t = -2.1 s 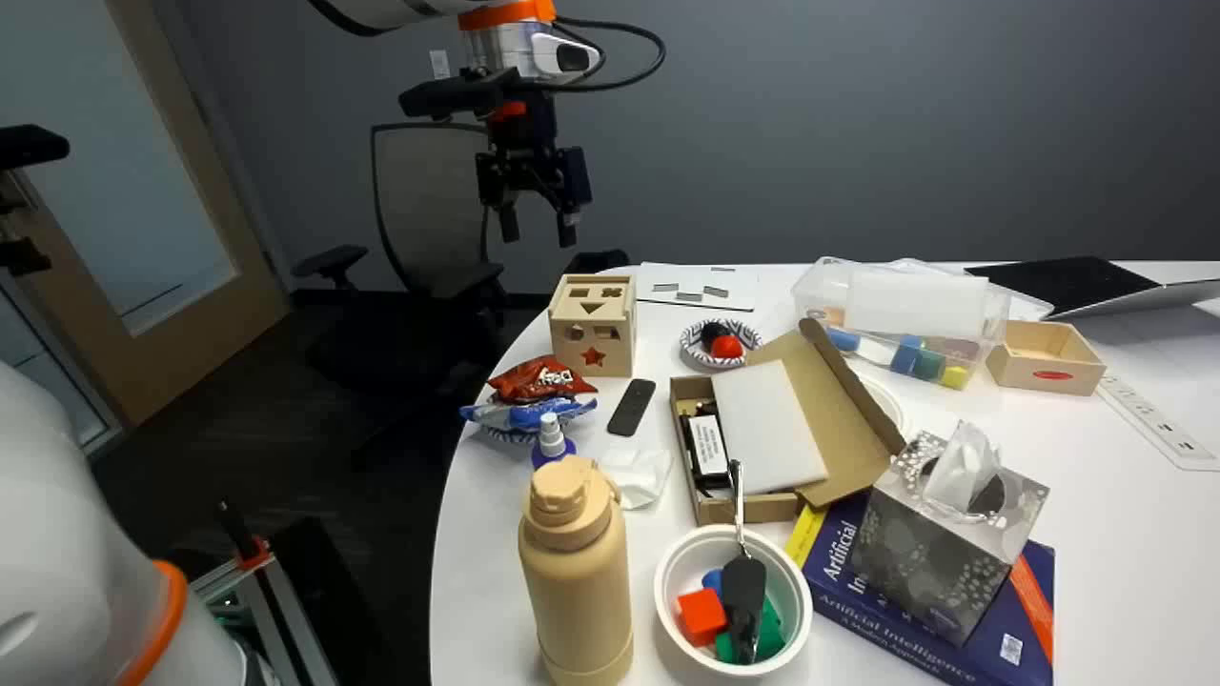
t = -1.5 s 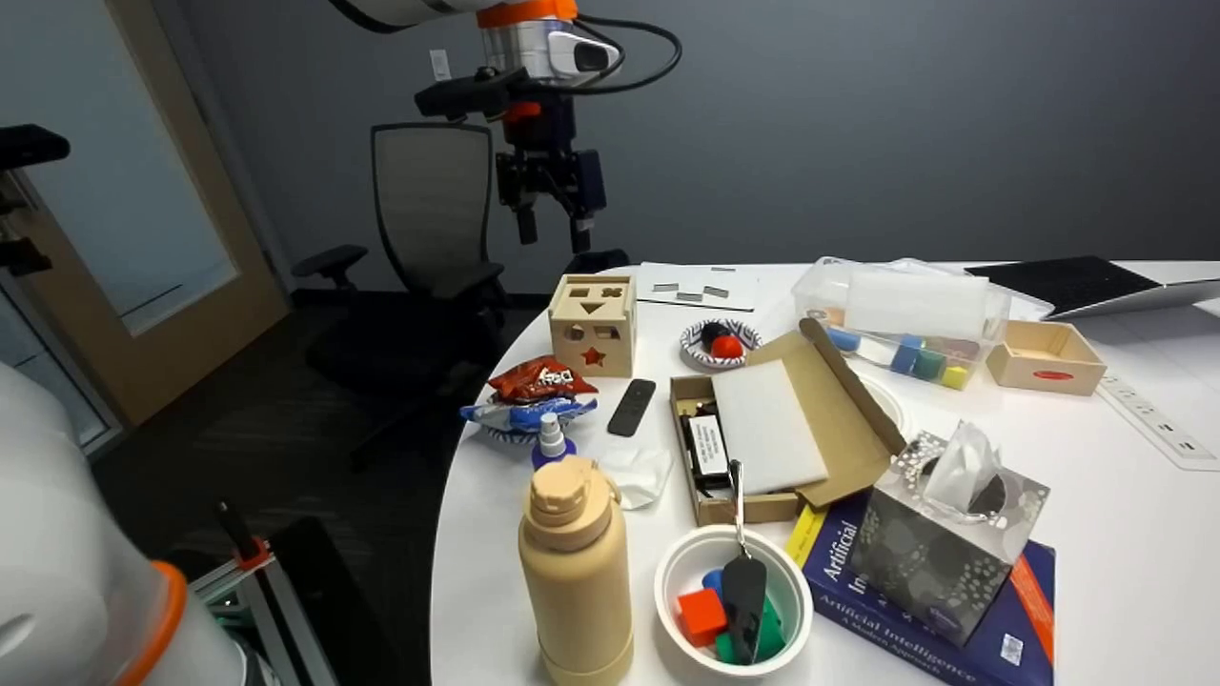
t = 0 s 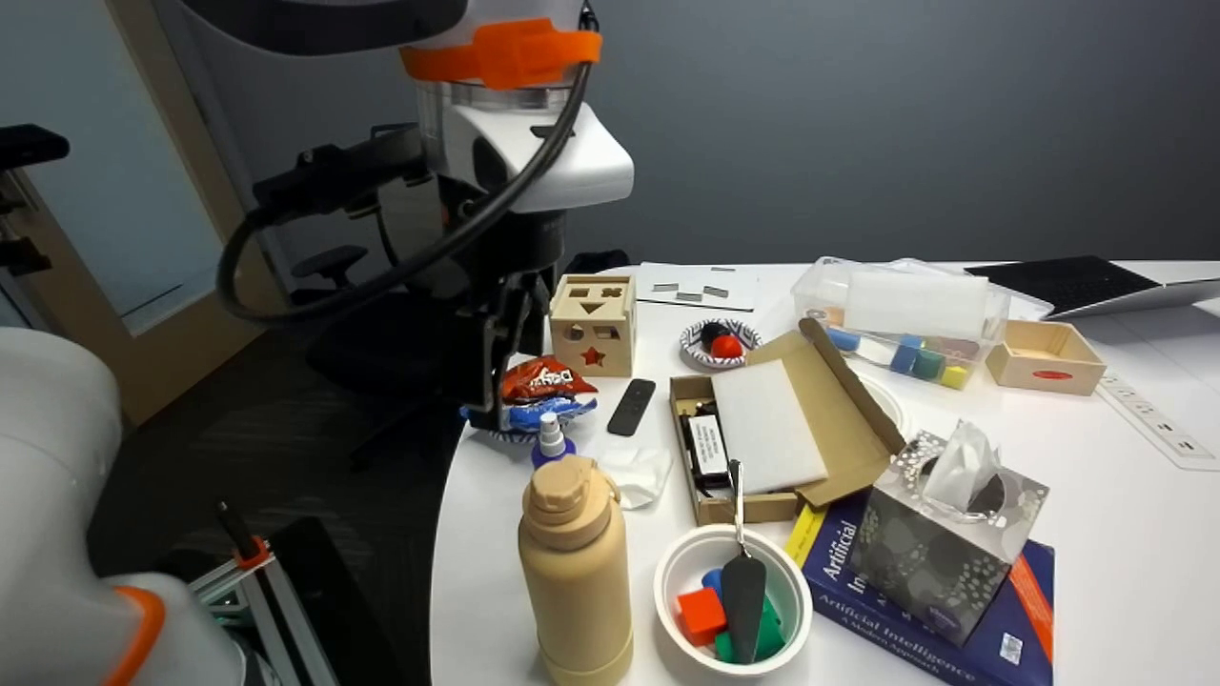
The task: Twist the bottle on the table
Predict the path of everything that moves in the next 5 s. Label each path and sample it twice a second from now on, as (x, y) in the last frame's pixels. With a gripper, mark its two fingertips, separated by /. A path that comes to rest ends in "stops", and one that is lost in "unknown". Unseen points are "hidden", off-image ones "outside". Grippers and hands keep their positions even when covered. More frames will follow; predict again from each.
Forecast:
gripper: (491, 428)/(530, 360) (500, 447)/(550, 384) (561, 475)/(595, 407) (600, 506)/(618, 423) (577, 528)/(591, 440) (566, 532)/(578, 452) (568, 517)/(574, 475) (570, 516)/(574, 474) (579, 514)/(576, 474) (595, 511)/(583, 473) (609, 491)/(589, 459)

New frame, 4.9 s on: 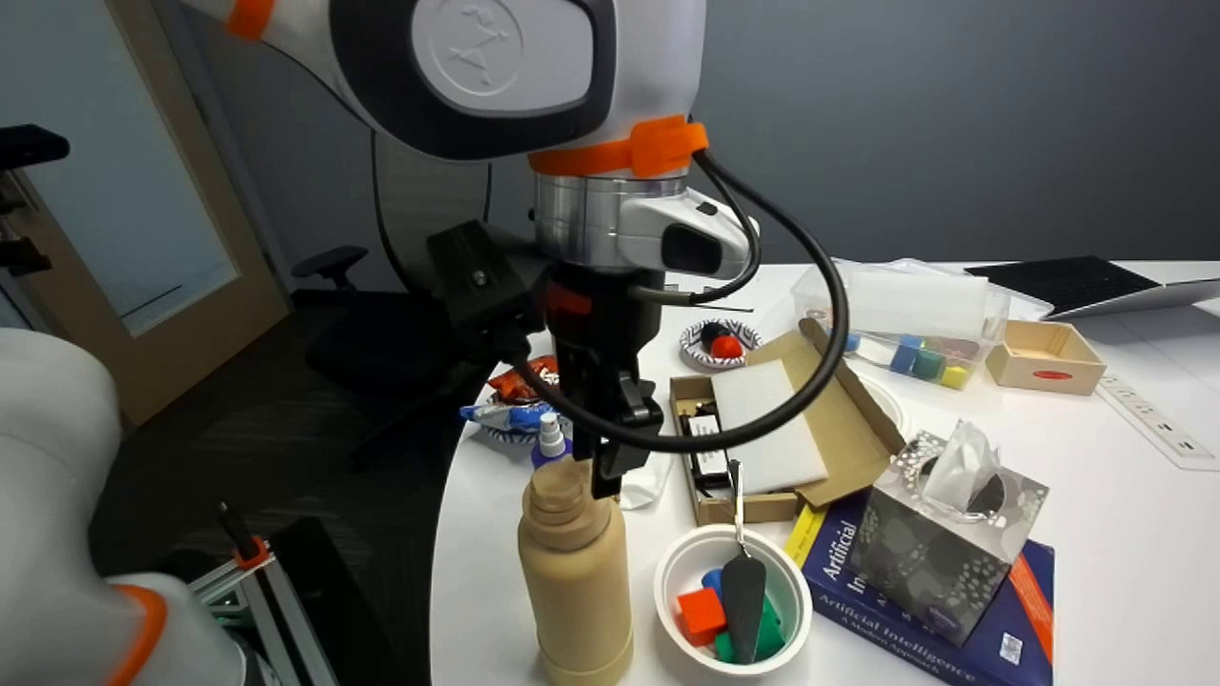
gripper: (607, 496)/(587, 462) (614, 491)/(585, 443) (584, 498)/(553, 424) (568, 502)/(545, 426) (561, 512)/(549, 435) (557, 518)/(554, 458) (556, 514)/(555, 474) (567, 513)/(561, 474) (577, 515)/(563, 477) (594, 513)/(568, 480) (612, 510)/(576, 483)

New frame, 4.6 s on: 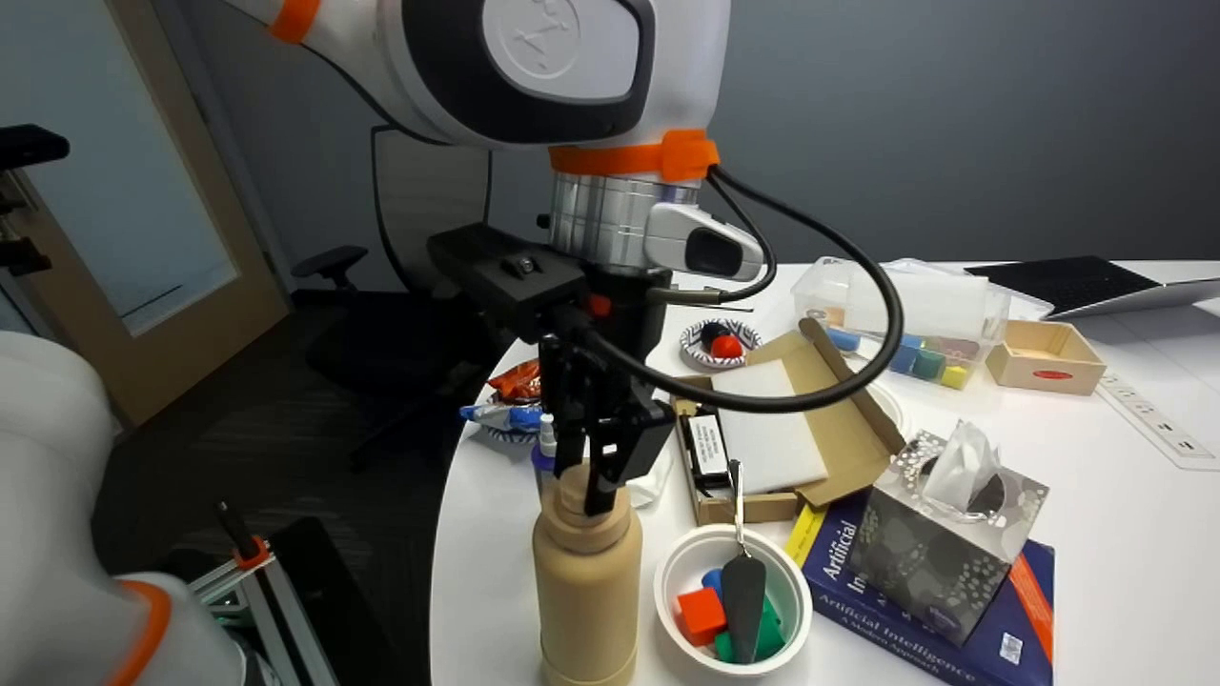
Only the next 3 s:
gripper: (599, 512)/(570, 480) (614, 510)/(576, 484) (621, 512)/(576, 491) (629, 516)/(578, 499) (637, 517)/(582, 505) (643, 519)/(583, 509) (674, 530)/(561, 506)

